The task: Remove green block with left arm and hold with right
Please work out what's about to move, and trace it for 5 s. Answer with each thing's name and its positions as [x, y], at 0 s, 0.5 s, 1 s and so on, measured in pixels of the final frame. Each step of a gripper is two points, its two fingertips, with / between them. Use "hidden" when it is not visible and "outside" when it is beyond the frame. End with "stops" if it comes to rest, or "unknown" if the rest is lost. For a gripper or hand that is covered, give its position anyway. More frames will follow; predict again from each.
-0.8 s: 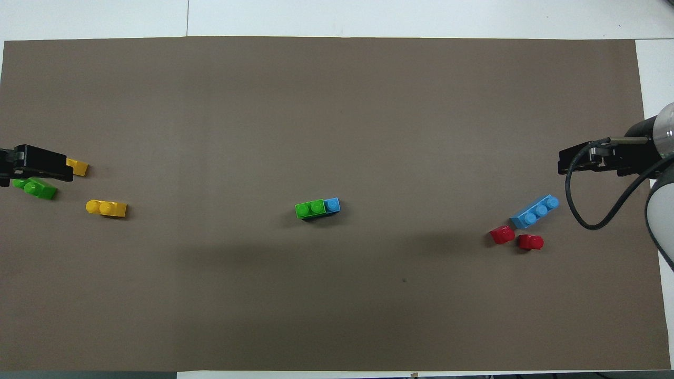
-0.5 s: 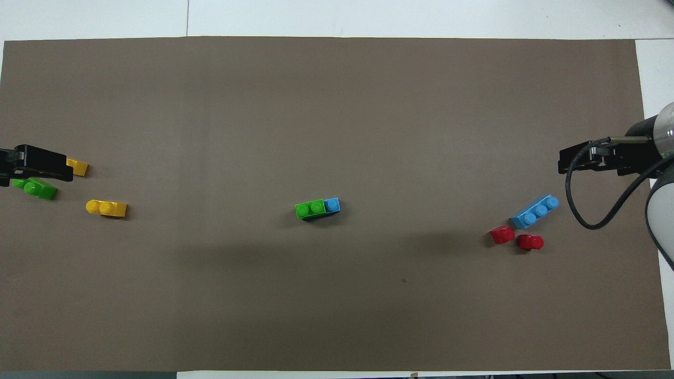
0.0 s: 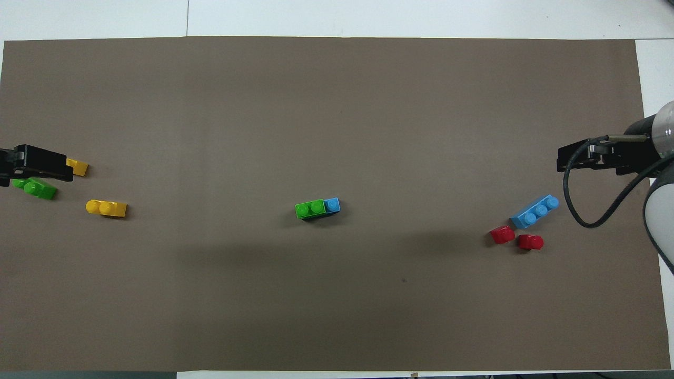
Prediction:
green block: [311, 210] [311, 210] [311, 210] [311, 210] [311, 210] [311, 210] [311, 209] [312, 208] [302, 206] [260, 199] [185, 189]
long blue block: [319, 208] [319, 208] [319, 208] [319, 208] [319, 208] [319, 208] [320, 208] [321, 207] [323, 205] [332, 197] [400, 177]
robot's left gripper: [65, 173]/[5, 179] [65, 173]/[5, 179] [127, 177]/[74, 205] [211, 175]/[193, 225] [264, 183]/[264, 230] [294, 188]/[300, 230] [297, 187]/[304, 227] [302, 191]/[309, 228] [307, 199]/[310, 212] [285, 192]/[287, 208] [173, 176]/[171, 194]
robot's right gripper: [616, 168]/[560, 163] [503, 186]/[470, 148] [408, 203]/[398, 160] [357, 219]/[349, 180] [340, 224]/[333, 186] [335, 223]/[329, 187] [331, 212]/[329, 199] [332, 211]/[330, 198] [332, 210]/[330, 197] [332, 208]/[330, 195] [407, 175]/[403, 161]

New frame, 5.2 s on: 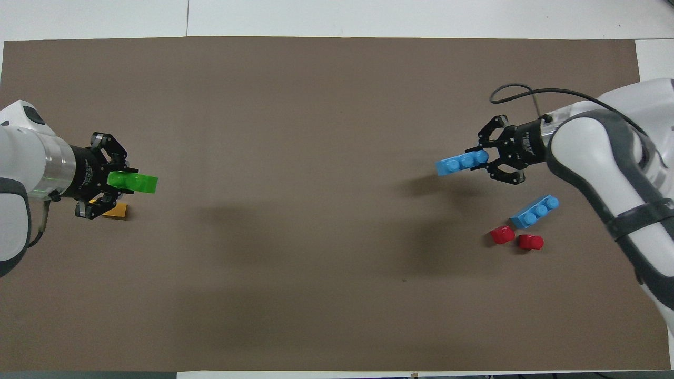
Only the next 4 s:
green block: [133, 182] [120, 163] [131, 155] stops
long blue block: [462, 162] [498, 172] [493, 183] [490, 186] stops
robot's left gripper: [131, 171]/[128, 188] [117, 153]/[113, 168] [131, 146]/[125, 159] [136, 139]/[128, 159] [129, 116]/[107, 149] [94, 123]/[56, 152] [71, 163]/[17, 174] [64, 173]/[5, 175] [63, 167]/[6, 171]
robot's right gripper: [470, 167]/[466, 153] [510, 176]/[506, 163] [501, 187]/[498, 174] [501, 193]/[495, 171] [523, 193]/[504, 156] [605, 186]/[558, 170] [653, 181]/[594, 178] [645, 175]/[587, 172] [653, 169]/[593, 169]

